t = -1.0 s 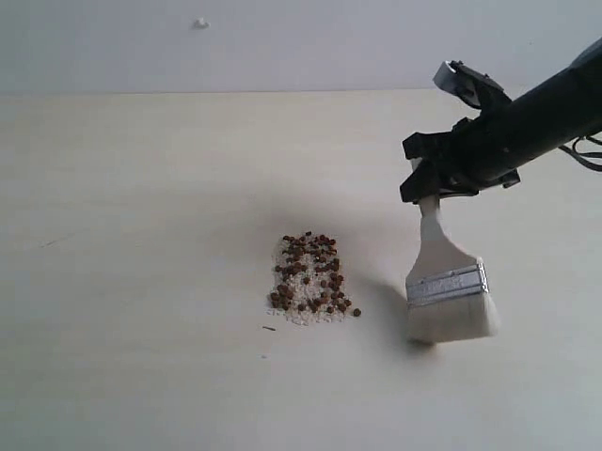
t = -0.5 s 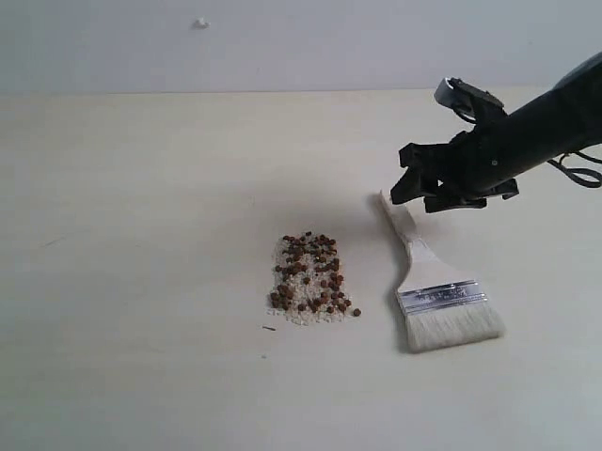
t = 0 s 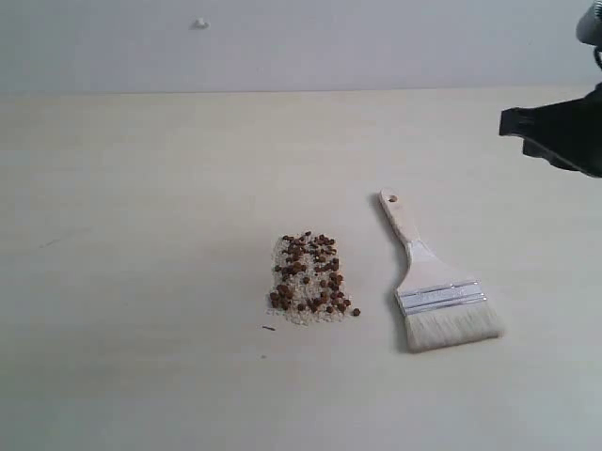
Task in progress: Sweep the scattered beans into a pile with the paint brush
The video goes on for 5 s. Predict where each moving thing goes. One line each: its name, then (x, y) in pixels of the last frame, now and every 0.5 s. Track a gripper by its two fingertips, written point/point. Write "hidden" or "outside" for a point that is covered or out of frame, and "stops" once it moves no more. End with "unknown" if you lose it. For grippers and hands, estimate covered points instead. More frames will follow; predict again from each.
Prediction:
robot's right gripper: (527, 142)/(527, 142) (600, 105)/(600, 106) outside outside outside stops

